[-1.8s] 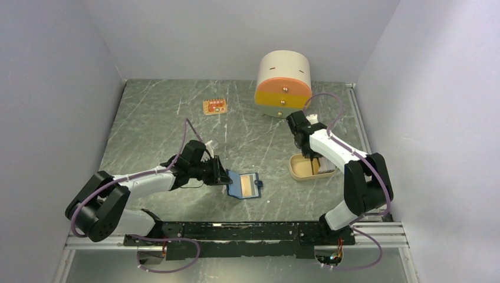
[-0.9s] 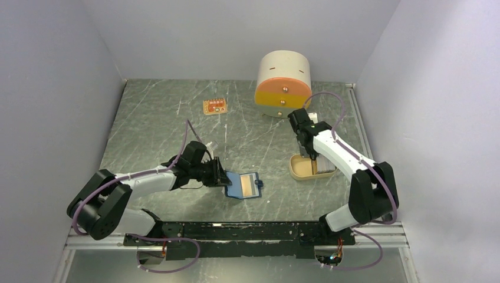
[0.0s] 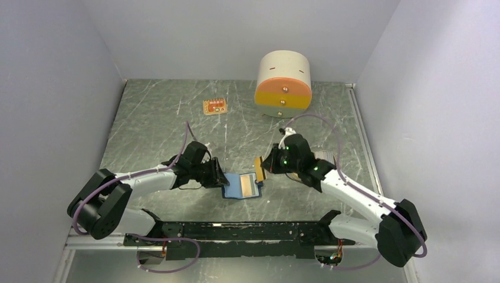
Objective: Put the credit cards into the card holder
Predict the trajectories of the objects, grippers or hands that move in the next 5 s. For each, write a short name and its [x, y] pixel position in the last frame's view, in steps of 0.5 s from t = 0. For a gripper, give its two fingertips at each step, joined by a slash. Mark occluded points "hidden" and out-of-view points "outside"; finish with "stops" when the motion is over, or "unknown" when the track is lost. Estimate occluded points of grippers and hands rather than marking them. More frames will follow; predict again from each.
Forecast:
gold card with black stripe: [259, 169] [246, 181] [246, 184] [246, 184] [246, 185] stops
robot's right gripper: [262, 165]/[262, 165] [247, 177]/[247, 177] [246, 181]/[247, 181] [246, 180]/[246, 181] [245, 182]/[245, 182] [243, 182]/[243, 182] [243, 183]/[243, 183] [242, 184]/[242, 184] [238, 183]/[241, 184] [240, 179]/[246, 181] [239, 180]/[246, 181]

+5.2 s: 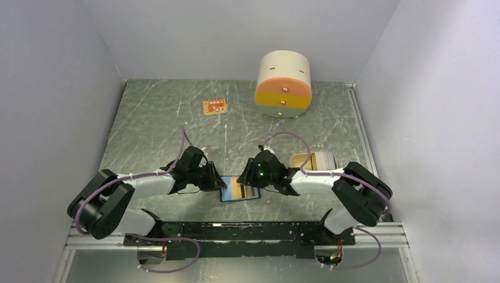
robot's right gripper: [238, 181]/[245, 183] [234, 184]/[240, 186] [232, 186]/[237, 188] [231, 187]/[236, 188] [230, 188]/[234, 190] [235, 185]/[241, 187] stops

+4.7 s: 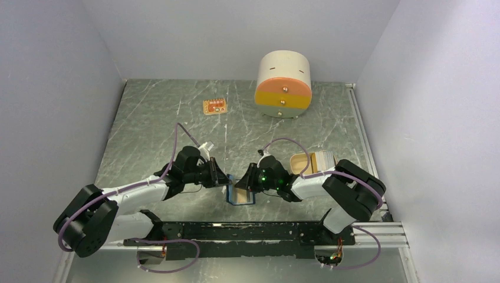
robot's right gripper: [236, 185]/[240, 186] [236, 185]/[239, 186] [239, 183]/[244, 184] [247, 176]/[251, 177] [242, 180]/[246, 181] [245, 179]/[251, 179] [268, 151]/[283, 153] [302, 153]/[321, 155] [305, 158]/[323, 160] [309, 161]/[326, 161] [312, 161]/[327, 160]

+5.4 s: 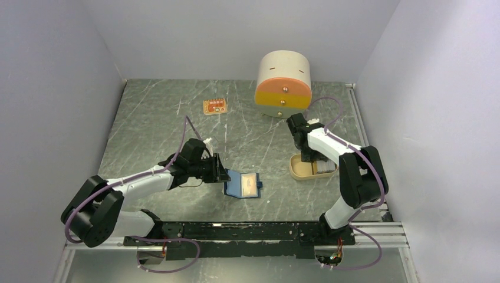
gold card with black stripe: [315, 167] [315, 166] [315, 166] [315, 165] [307, 163] [276, 165] [254, 175] [250, 179] [253, 180] stops
robot's right gripper: [314, 161]/[327, 160] [317, 158]/[327, 157] [317, 158]/[324, 157] [317, 156]/[320, 156] [308, 154]/[309, 154] [280, 157]/[280, 157] [252, 174]/[252, 174] [249, 176]/[249, 176] [253, 176]/[254, 176] [251, 179]/[252, 179] [250, 181]/[251, 181]

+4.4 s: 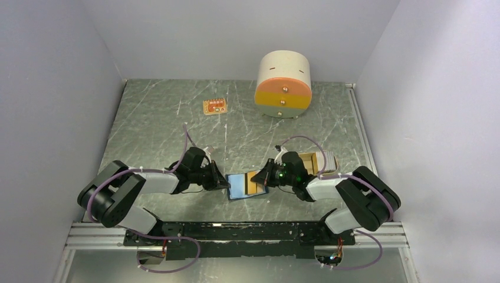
robot's right gripper: [252, 179]/[252, 179] [250, 181]/[251, 181] [250, 181]/[251, 181] [248, 180]/[251, 181] [253, 178]/[259, 180] [244, 184]/[250, 185] [240, 183]/[247, 185] stops

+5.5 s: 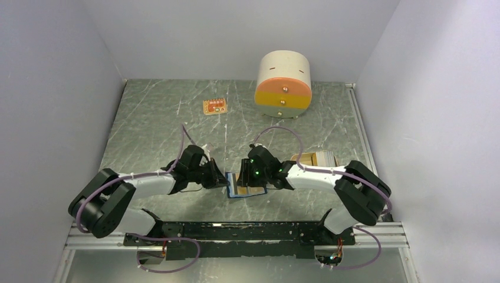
robot's left gripper: [229, 183]/[229, 183] [230, 178]/[230, 178] [231, 177]/[231, 177] [230, 178]/[230, 178] [230, 178]/[232, 177] [232, 178]/[232, 178] [234, 178]/[234, 178] [240, 177]/[240, 177] stops
robot's right gripper: [237, 184]/[246, 184] [233, 180]/[243, 180] [231, 182]/[240, 182] [233, 179]/[242, 179] [242, 178]/[247, 178] [241, 181]/[246, 182] [239, 181]/[244, 181] [241, 179]/[248, 179] [248, 179]/[256, 179] [242, 176]/[253, 177] [238, 180]/[249, 179]

